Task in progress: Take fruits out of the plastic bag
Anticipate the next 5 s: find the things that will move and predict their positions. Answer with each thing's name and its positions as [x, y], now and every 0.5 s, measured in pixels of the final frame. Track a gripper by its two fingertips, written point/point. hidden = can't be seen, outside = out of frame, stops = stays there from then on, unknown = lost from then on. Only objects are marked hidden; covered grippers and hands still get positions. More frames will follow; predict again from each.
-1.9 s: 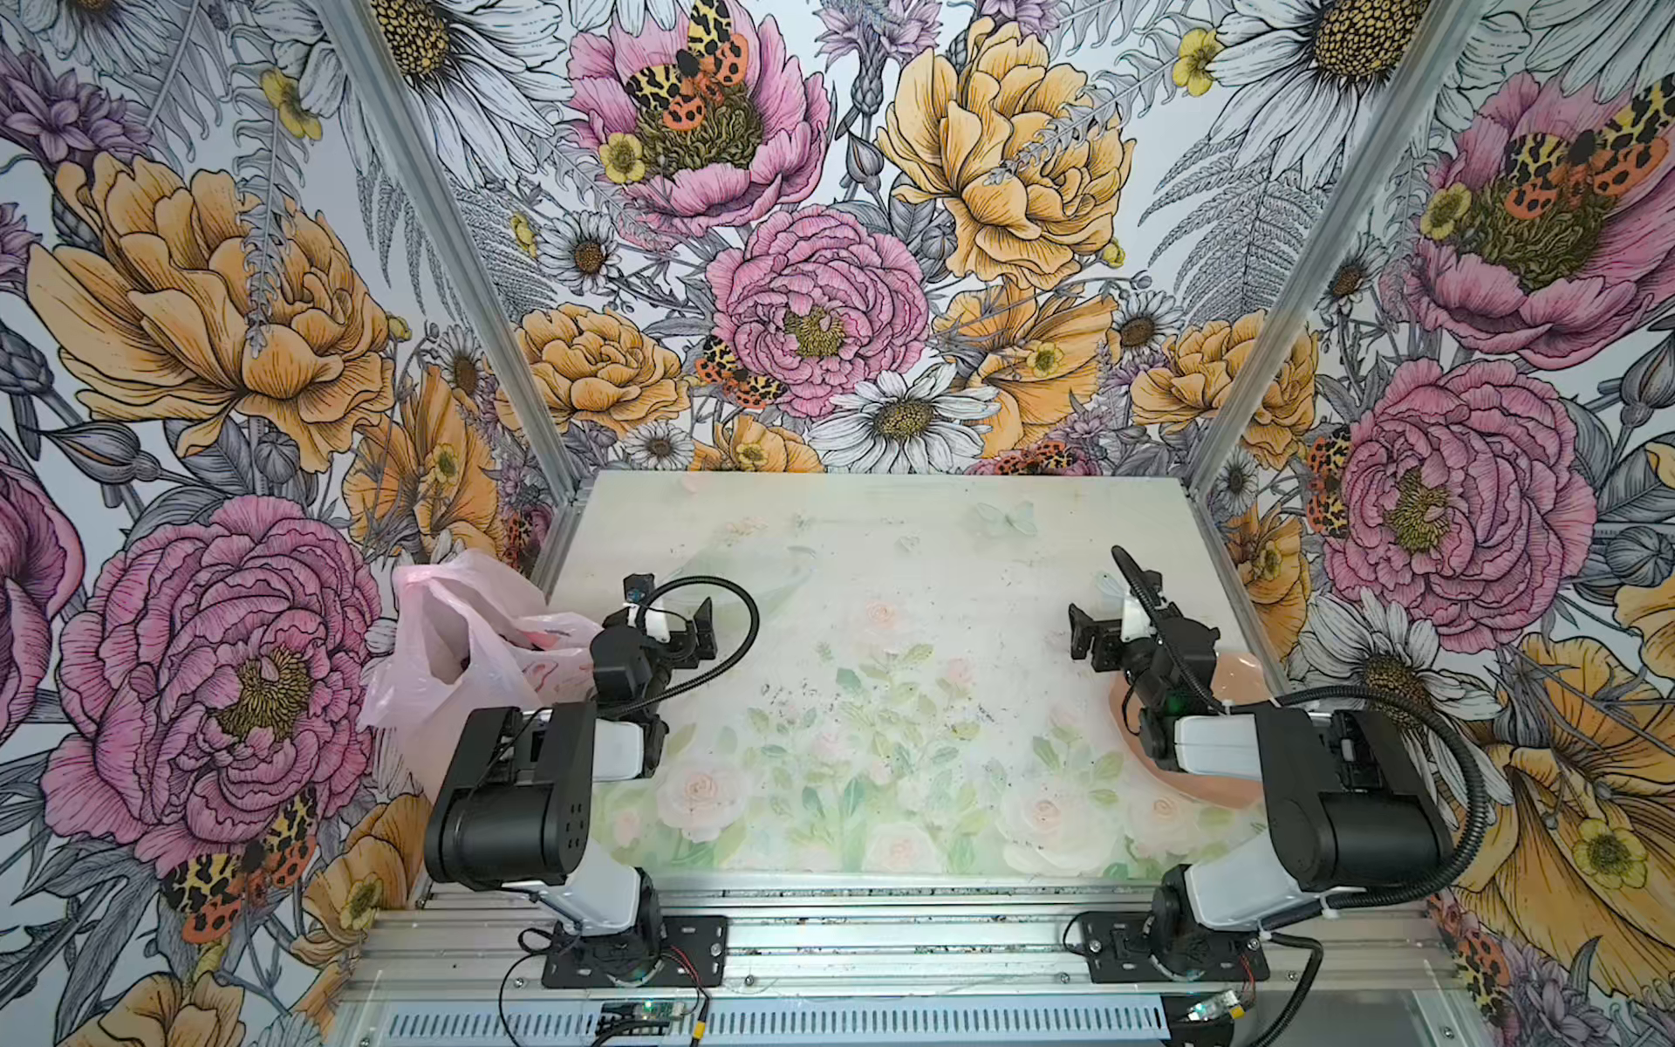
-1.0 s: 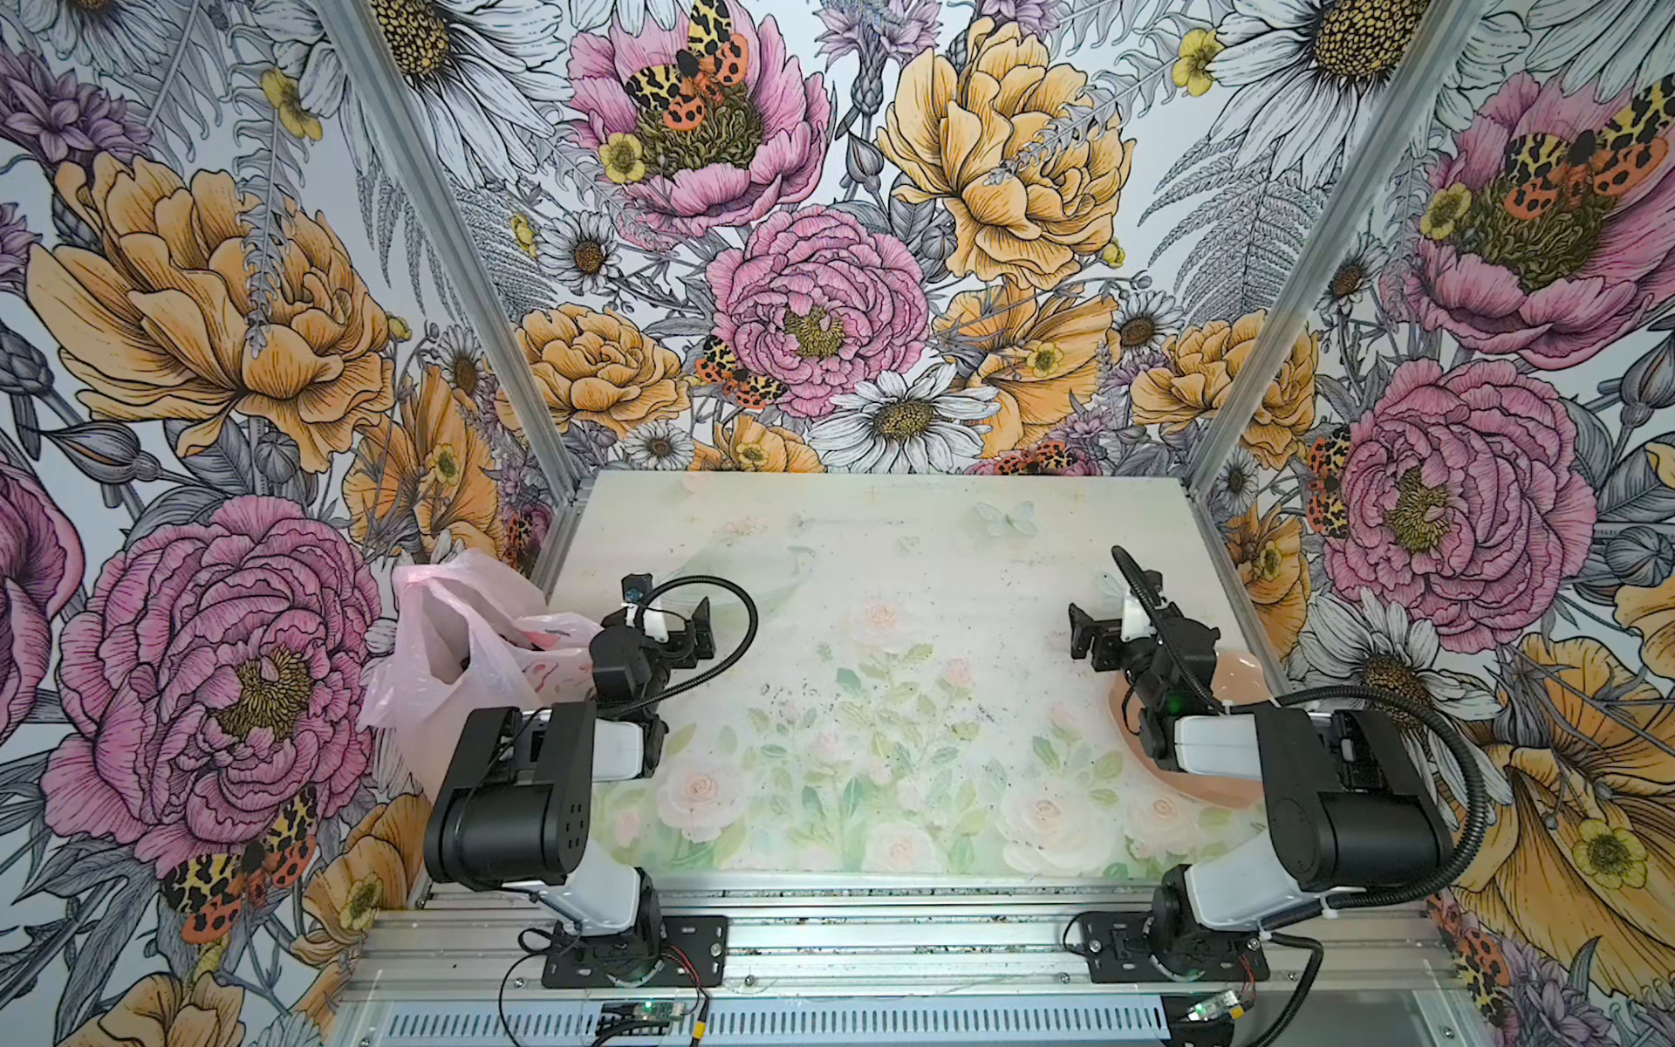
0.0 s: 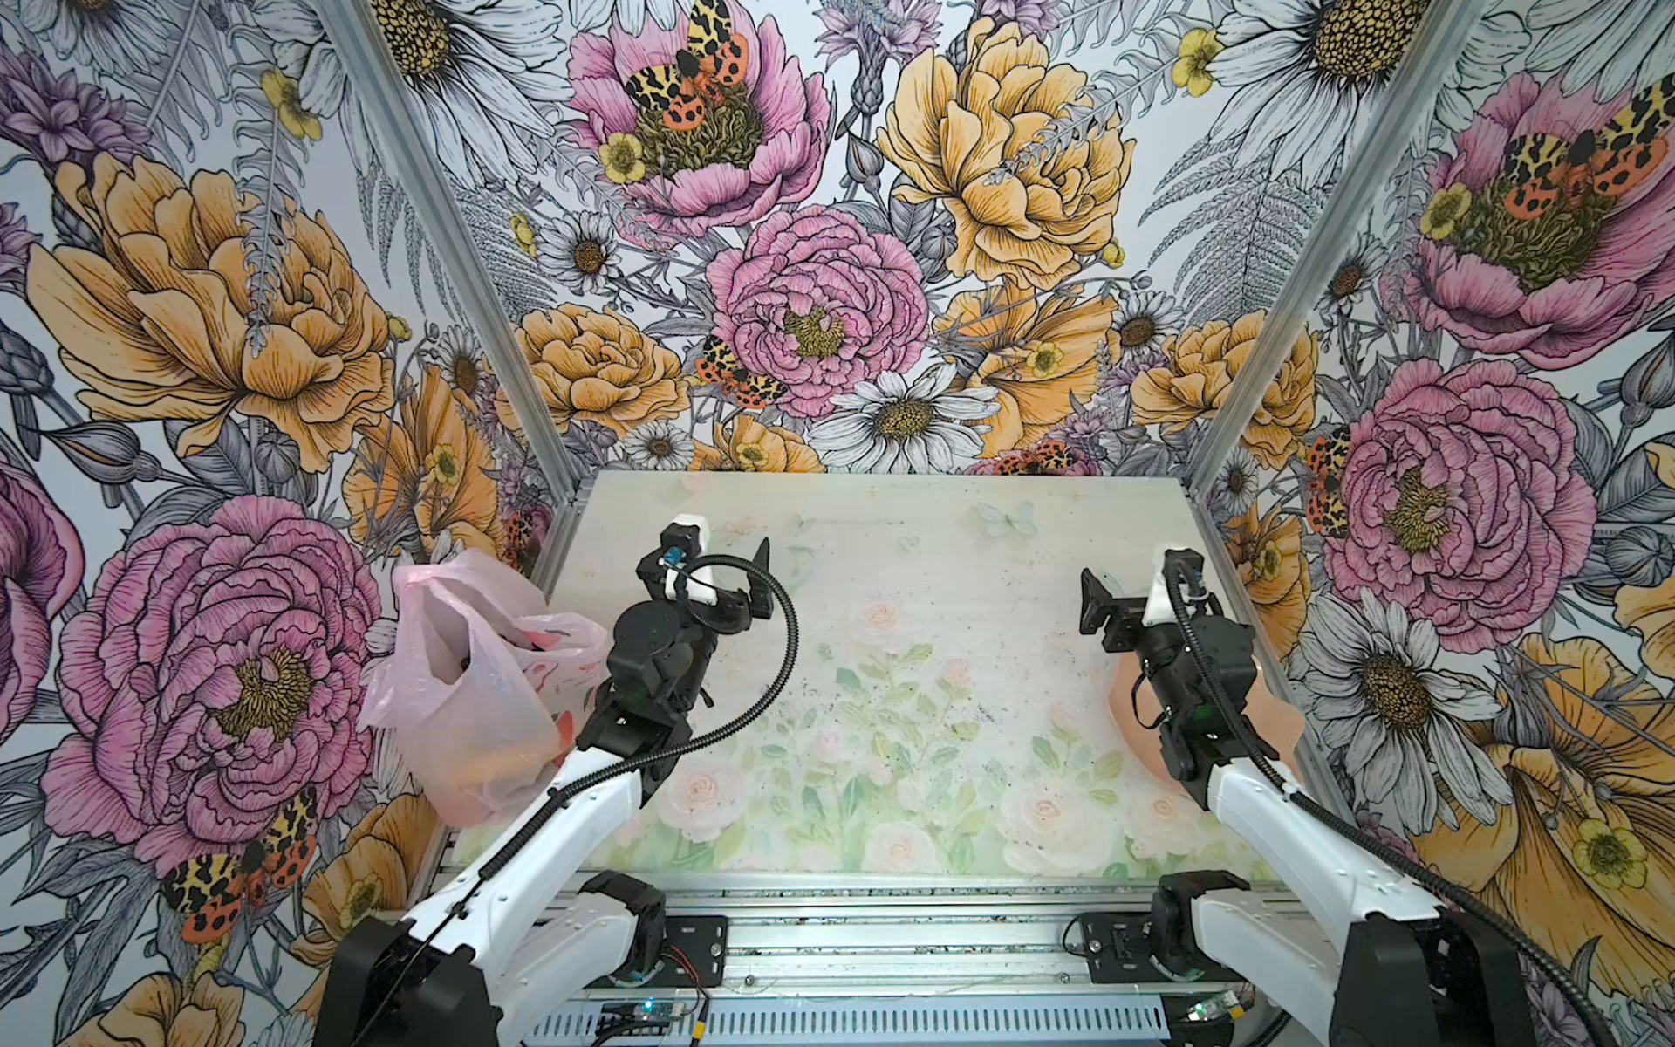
pink plastic bag: [476, 681] [476, 681] [476, 681] [476, 682] [477, 686] [502, 678] [607, 641] [793, 618] [793, 628] [780, 647] [783, 633]
yellow banana: hidden hidden hidden hidden hidden hidden [607, 715] [793, 654] [790, 660] [772, 683] [772, 683]
robot's left gripper: [689, 532]/[764, 541] [655, 580]/[718, 557] [615, 595]/[696, 561] [476, 620]/[543, 548] [398, 638]/[450, 557] [474, 559]/[475, 557] [679, 480]/[679, 480] [848, 458]/[849, 458] [852, 503]/[853, 503] [837, 537]/[838, 537] [812, 547]/[816, 548]
robot's right gripper: [1087, 571]/[1157, 571] [1109, 574]/[1164, 592] [1067, 594]/[1120, 603] [1057, 604]/[1110, 615] [1048, 609]/[1100, 618] [1045, 610]/[1094, 618] [1054, 604]/[1103, 615] [1059, 598]/[1108, 611] [946, 576]/[997, 563] [836, 585]/[880, 551] [812, 553]/[825, 544]

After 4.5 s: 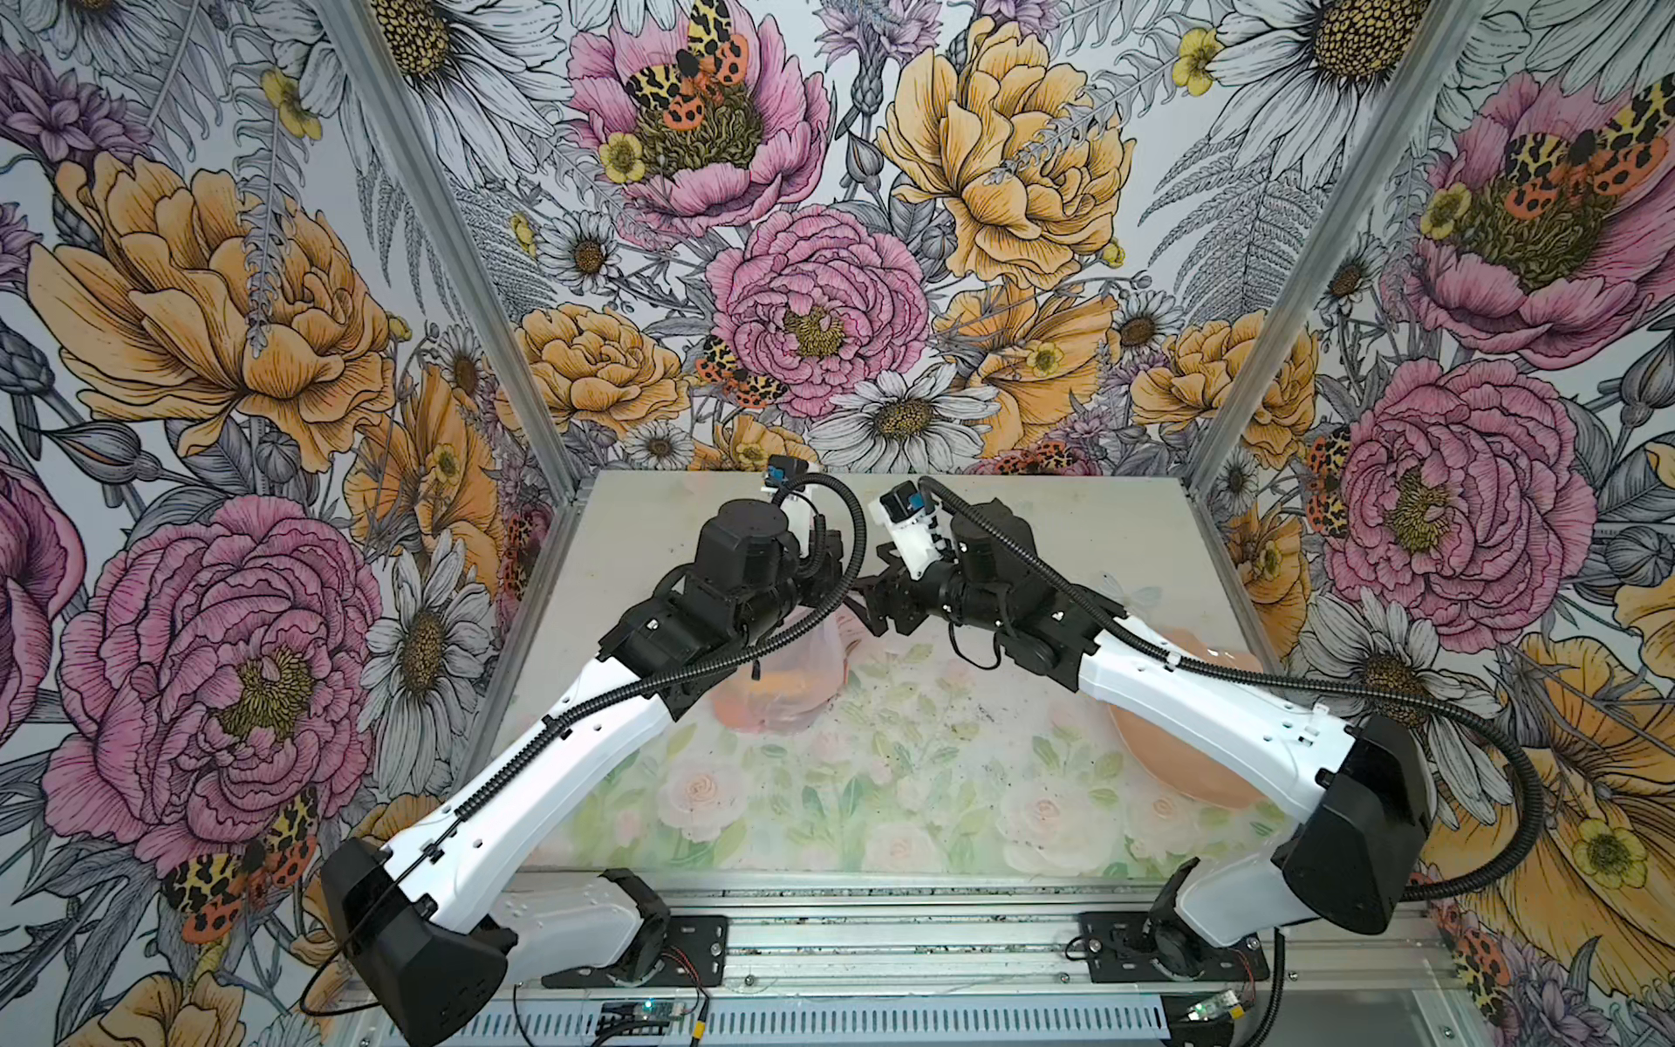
pink plastic bag: [780, 647] [783, 633] [786, 618] [793, 607] [818, 607] [843, 607] [853, 607] stops
yellow banana: [772, 683] [772, 683] [772, 683] [775, 680] [788, 665] [801, 650] stops
robot's left gripper: [837, 537]/[838, 537] [812, 547]/[816, 548] [745, 541]/[767, 537] [711, 433]/[713, 432] [723, 493]/[727, 491] [779, 540]/[785, 539] [783, 539]/[788, 538] [781, 540]/[786, 539] [779, 542]/[785, 540] [779, 542]/[784, 541] [742, 578]/[746, 576]
robot's right gripper: [836, 585]/[880, 551] [812, 553]/[825, 544] [862, 511]/[863, 511] [920, 472]/[922, 472] [931, 546]/[932, 546] [931, 585]/[977, 579] [872, 630]/[923, 578] [863, 630]/[900, 563] [897, 657]/[924, 579] [879, 637]/[891, 575] [940, 528]/[942, 527]

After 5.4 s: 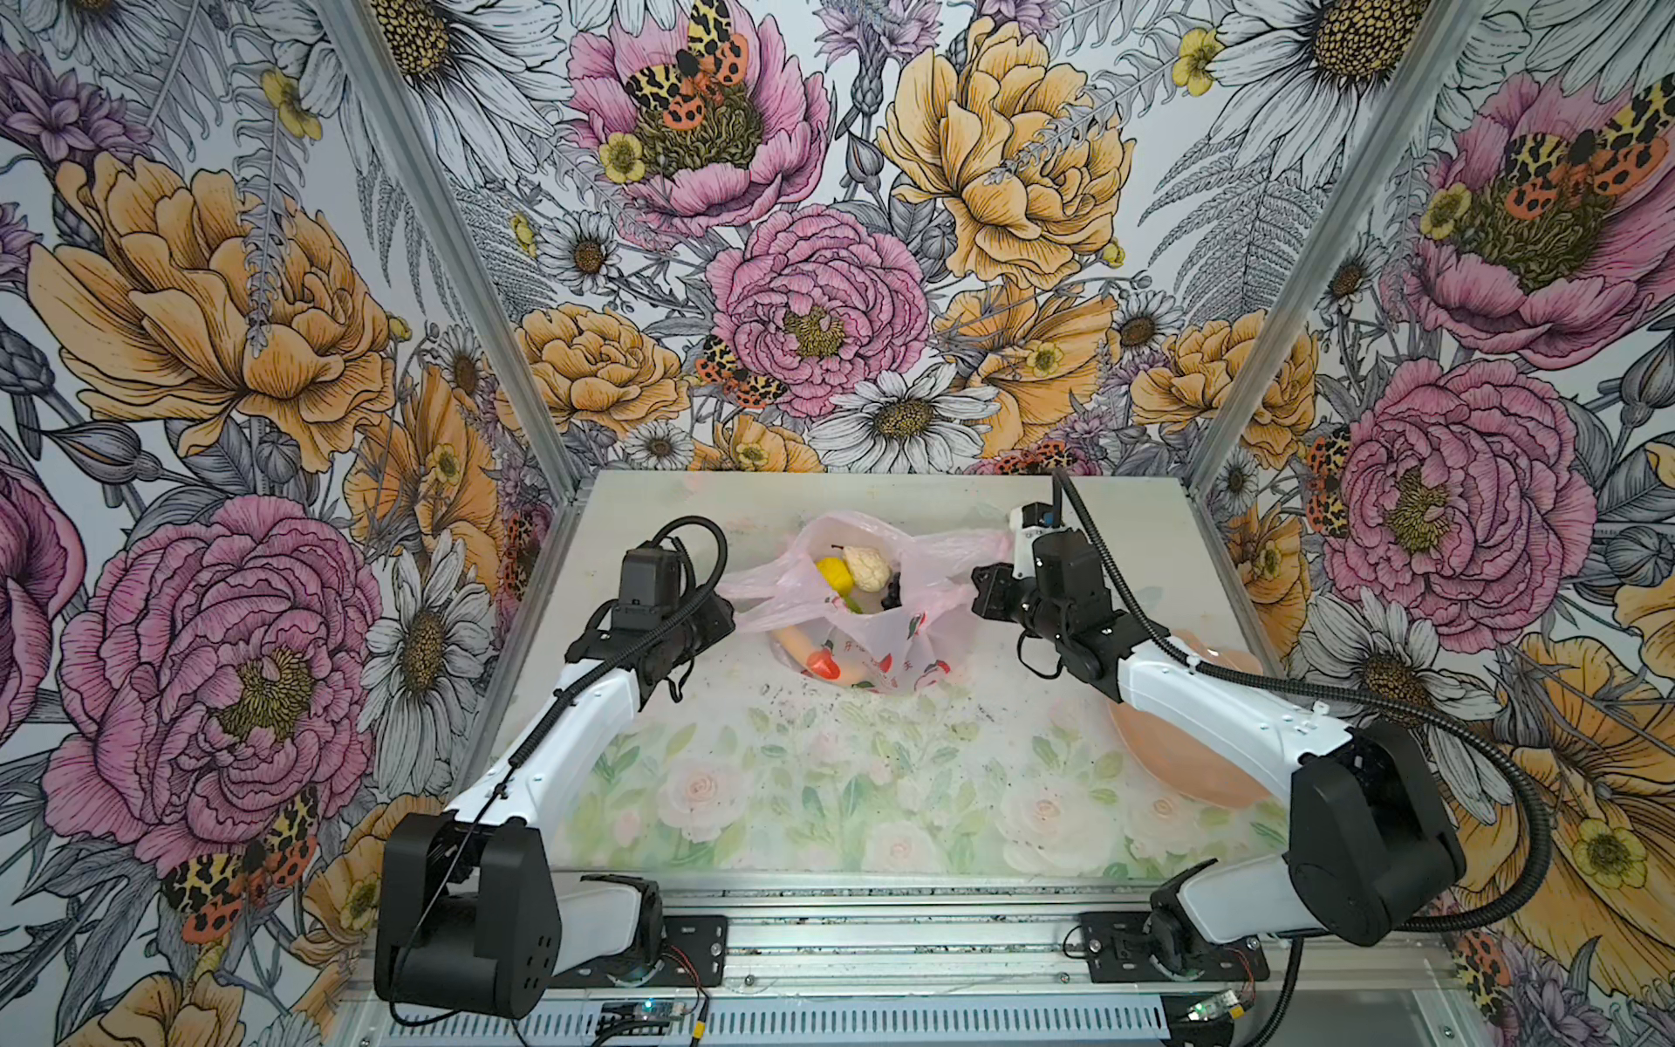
pink plastic bag: [861, 602] [861, 599] [865, 603] [866, 608] [869, 611] [876, 616] [890, 613] [898, 610] [896, 610] [878, 611] [866, 612]
yellow banana: [811, 649] [806, 649] [806, 649] [809, 652] [824, 664] stops
robot's left gripper: [714, 619]/[732, 608] [667, 580]/[728, 553] [828, 516]/[892, 510] [803, 571]/[859, 563] [786, 589]/[833, 580] [782, 599]/[783, 599] [820, 591]/[820, 591] [819, 583]/[820, 583] [820, 582]/[821, 581] [804, 586]/[805, 586] [765, 594]/[765, 594]
robot's right gripper: [973, 574]/[974, 574] [944, 582]/[946, 582] [938, 583]/[939, 583] [934, 580]/[935, 580] [952, 575]/[953, 575] [1016, 556]/[1017, 557] [984, 575]/[1009, 585] [1032, 579]/[1085, 588] [919, 584]/[979, 570] [938, 569]/[968, 564] [975, 555]/[977, 556]

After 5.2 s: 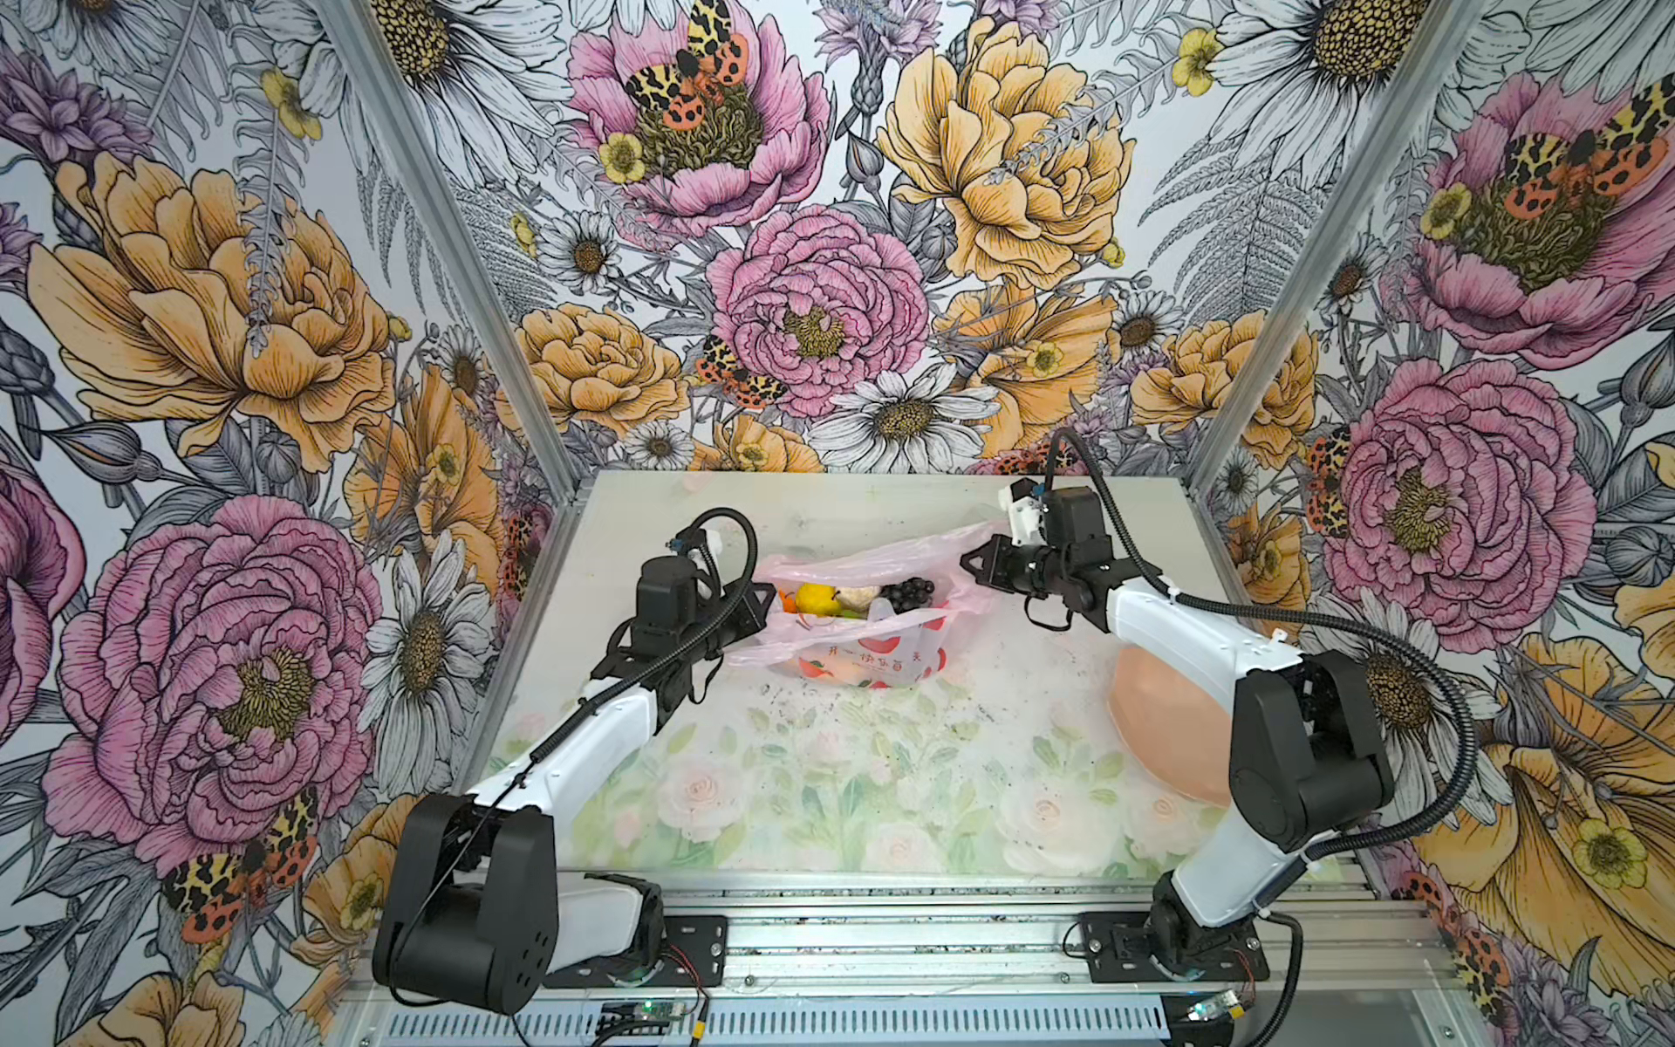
pink plastic bag: [866, 612] [869, 619] [872, 626] [893, 617] [904, 615] [902, 620] [899, 625] [901, 621] [903, 618] [869, 618] [861, 623]
yellow banana: [832, 662] [841, 665] [851, 667] [861, 657] [870, 652] [877, 654] [878, 656] [877, 657] [877, 657] [845, 675] [864, 670]
yellow lemon: [814, 599] hidden hidden [830, 618] [842, 626] [842, 632] [835, 630] hidden hidden [819, 612] [811, 623]
robot's left gripper: [774, 590]/[776, 589] [753, 615]/[793, 602] [752, 657]/[752, 657] [799, 628]/[800, 627] [826, 639]/[826, 639] [842, 658]/[843, 658] [797, 641]/[797, 641] [759, 628]/[806, 615] [797, 593]/[855, 604] [747, 595]/[747, 595] [786, 594]/[787, 593]
robot's right gripper: [961, 561]/[962, 561] [957, 570]/[958, 570] [987, 576]/[988, 576] [983, 565]/[1011, 579] [984, 592]/[1028, 601] [947, 613]/[986, 618] [974, 657]/[975, 657] [973, 640]/[974, 641] [974, 636]/[975, 636] [985, 634]/[987, 635] [947, 635]/[978, 632]

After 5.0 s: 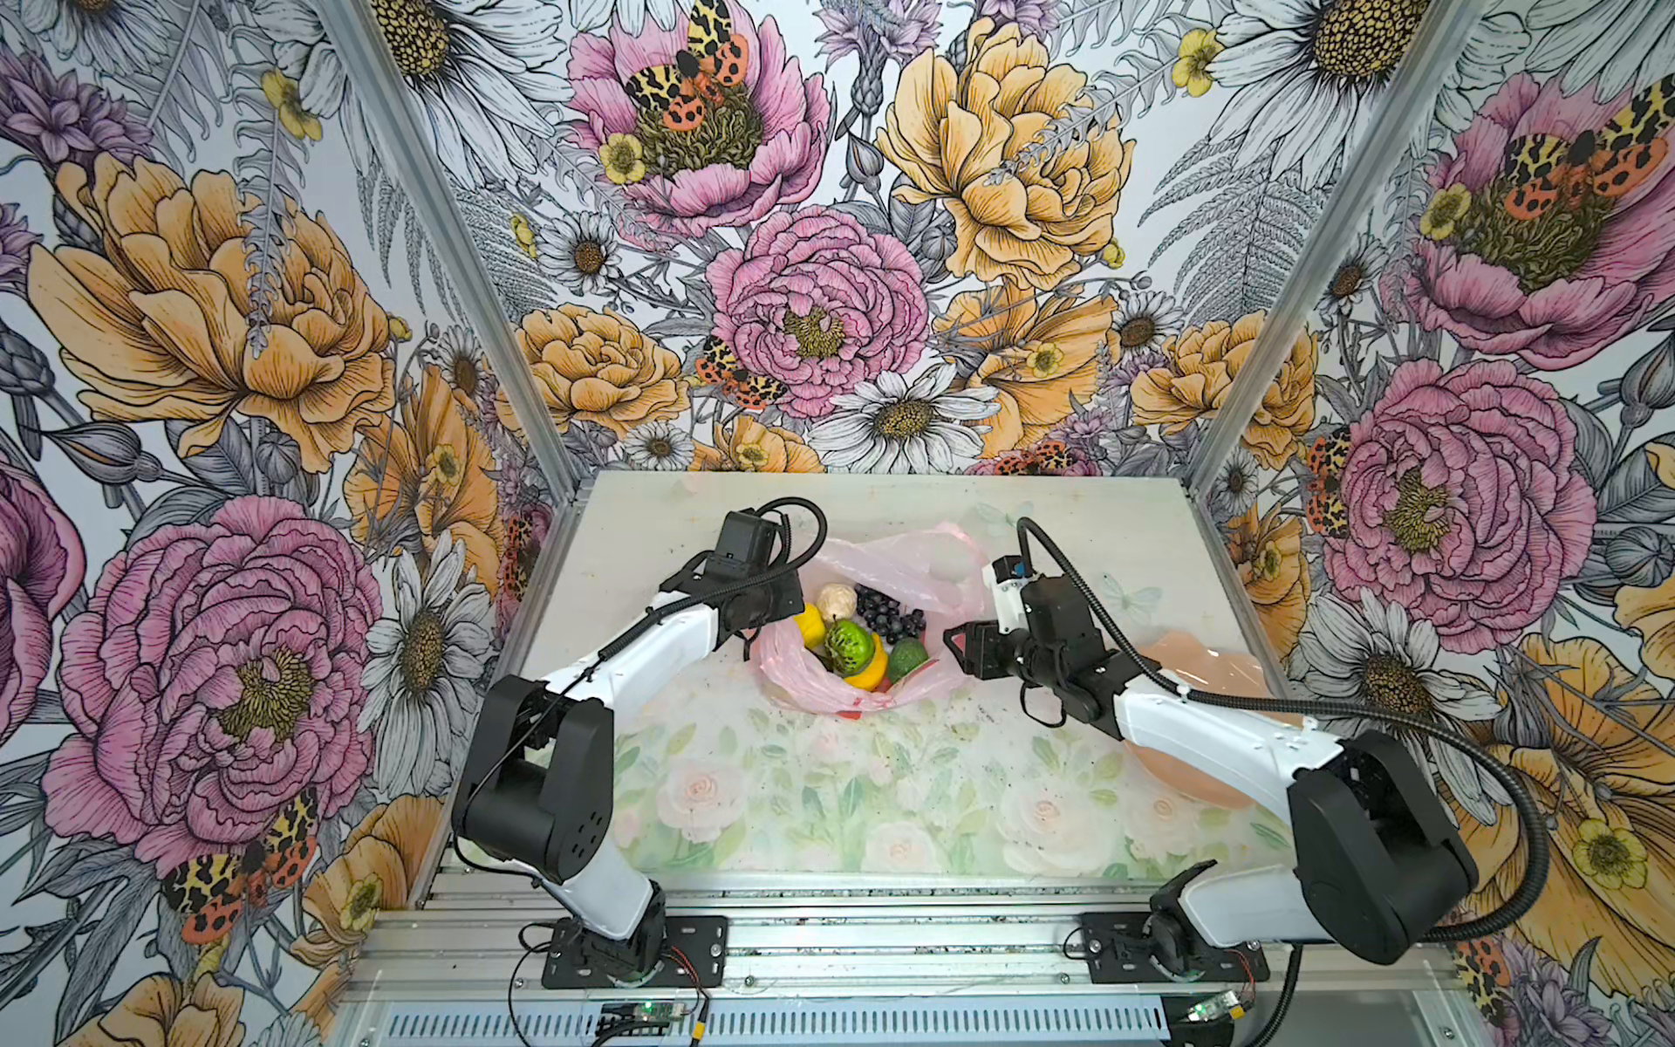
pink plastic bag: [861, 623] [860, 624] [855, 629] [854, 633] [861, 631] [837, 626] [813, 622] [803, 628] [803, 641] [809, 635] [809, 626]
yellow banana: [864, 670] [864, 667] [863, 670] [862, 673] [864, 673] [842, 665] [820, 657] [807, 660] stops
yellow lemon: [811, 623] [811, 623] [808, 624] [805, 625] [809, 623] [791, 623] [774, 623] hidden hidden hidden [749, 639]
beige round fruit: [835, 599] [835, 599] [834, 600] [833, 601] [835, 599] [818, 597] [802, 595] hidden hidden hidden [756, 605]
dark grape bunch: [890, 615] [889, 617] [887, 612] [887, 607] [887, 607] [868, 601] [848, 594] [830, 594] [812, 599] stops
bumpy light green fruit: [848, 644] [848, 641] [848, 642] [848, 644] [848, 644] [836, 637] [824, 631] [808, 632] [789, 638] stops
dark green avocado: [906, 657] [906, 657] [905, 656] [904, 655] [906, 657] [889, 642] [873, 626] [858, 625] [843, 632] stops
dark brown fruit: [819, 654] [819, 654] [816, 658] [813, 662] [817, 662] [801, 657] [786, 651] [773, 655] stops
robot's left gripper: [786, 594]/[787, 593] [786, 590]/[786, 590] [785, 598]/[785, 598] [777, 607]/[778, 607] [795, 610]/[796, 610] [797, 622]/[797, 622] [753, 644]/[754, 643] [710, 636]/[711, 636] [737, 662]/[737, 662] [739, 646]/[740, 645] [740, 635]/[741, 635]
robot's right gripper: [947, 635]/[978, 632] [904, 608]/[944, 583] [891, 577]/[895, 574] [904, 564]/[905, 564] [931, 560]/[970, 563] [939, 637]/[968, 638] [942, 645]/[943, 645] [857, 599]/[858, 599] [863, 622]/[887, 618] [949, 611]/[990, 610] [1069, 648]/[1137, 674]

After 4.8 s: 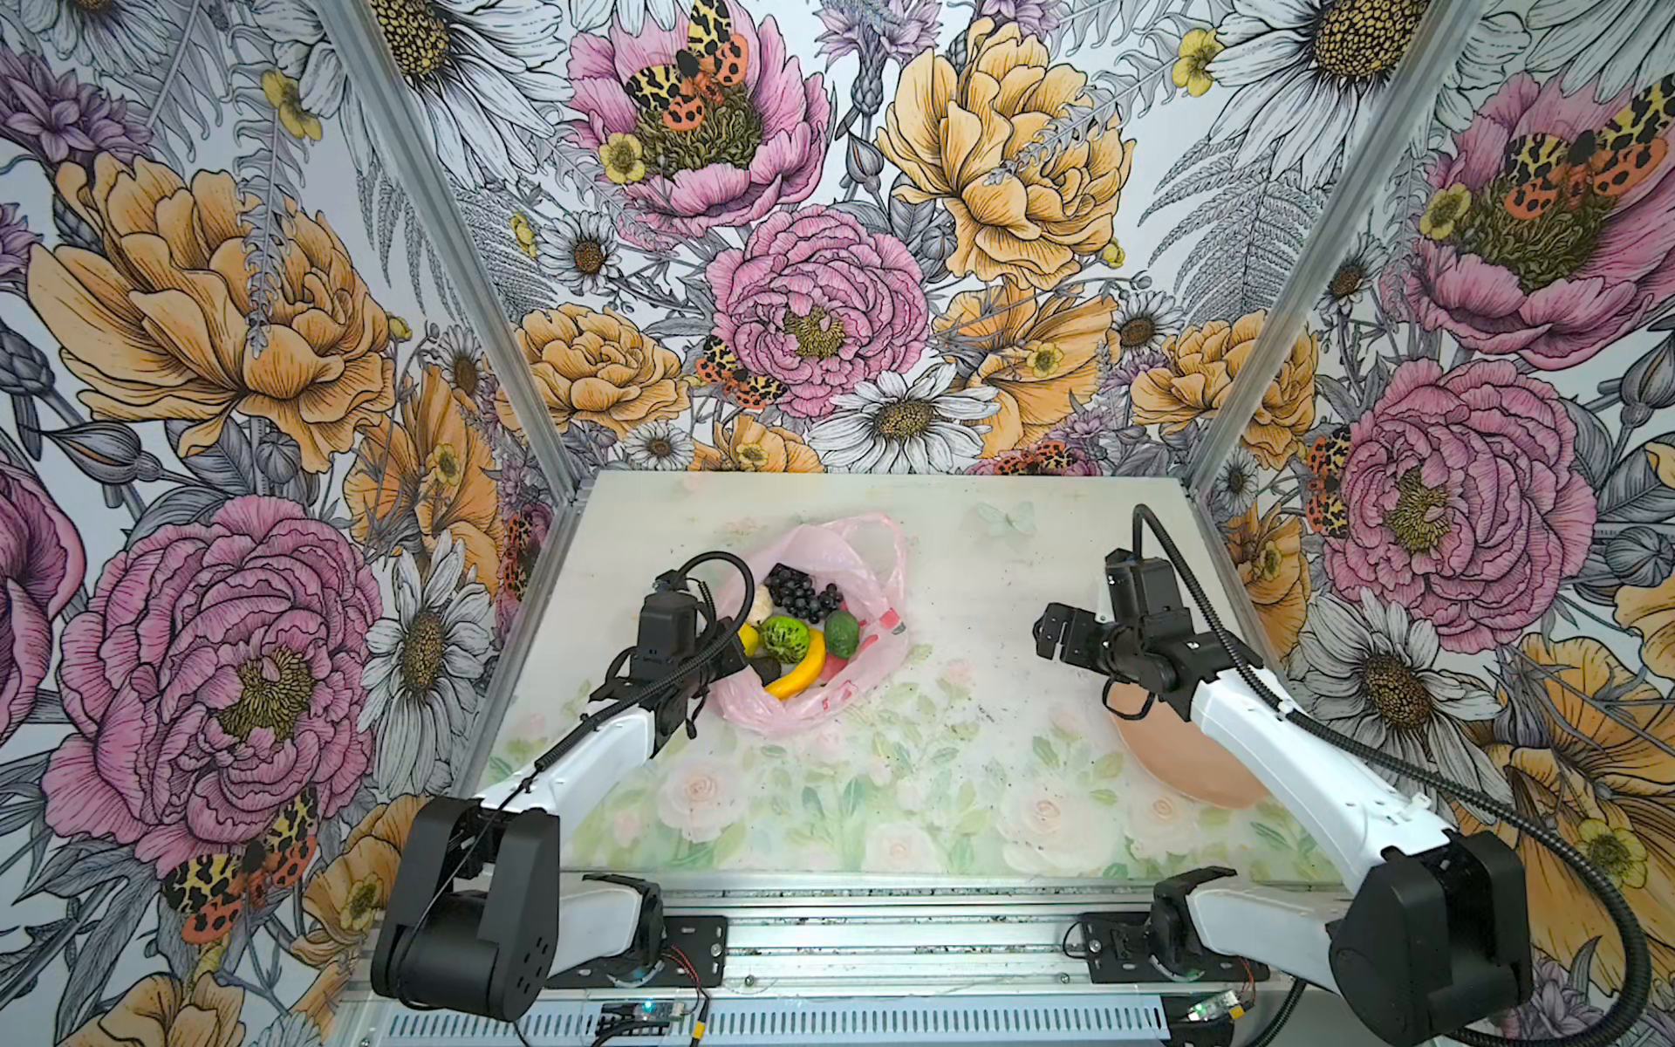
peach scalloped bowl: [1204, 722] [1204, 722] [1209, 725] [1146, 717] [1029, 694] [1026, 692] [1023, 691] [1023, 691] [1021, 696] [1010, 721] [999, 746]
robot's left gripper: [736, 635]/[737, 635] [741, 634]/[742, 634] [741, 633]/[741, 633] [739, 636]/[740, 635] [725, 637]/[726, 636] [724, 635]/[725, 635] [724, 636]/[725, 636] [705, 639]/[705, 639] stops
robot's right gripper: [1036, 629]/[1100, 647] [1091, 675]/[1160, 704] [1070, 698]/[1138, 721] [1012, 696]/[1069, 706] [907, 672]/[958, 671] [964, 628]/[1018, 633] [1039, 611]/[1093, 628] [963, 656]/[1012, 659] [985, 627]/[1043, 631] [996, 609]/[1050, 615] [930, 661]/[982, 655]

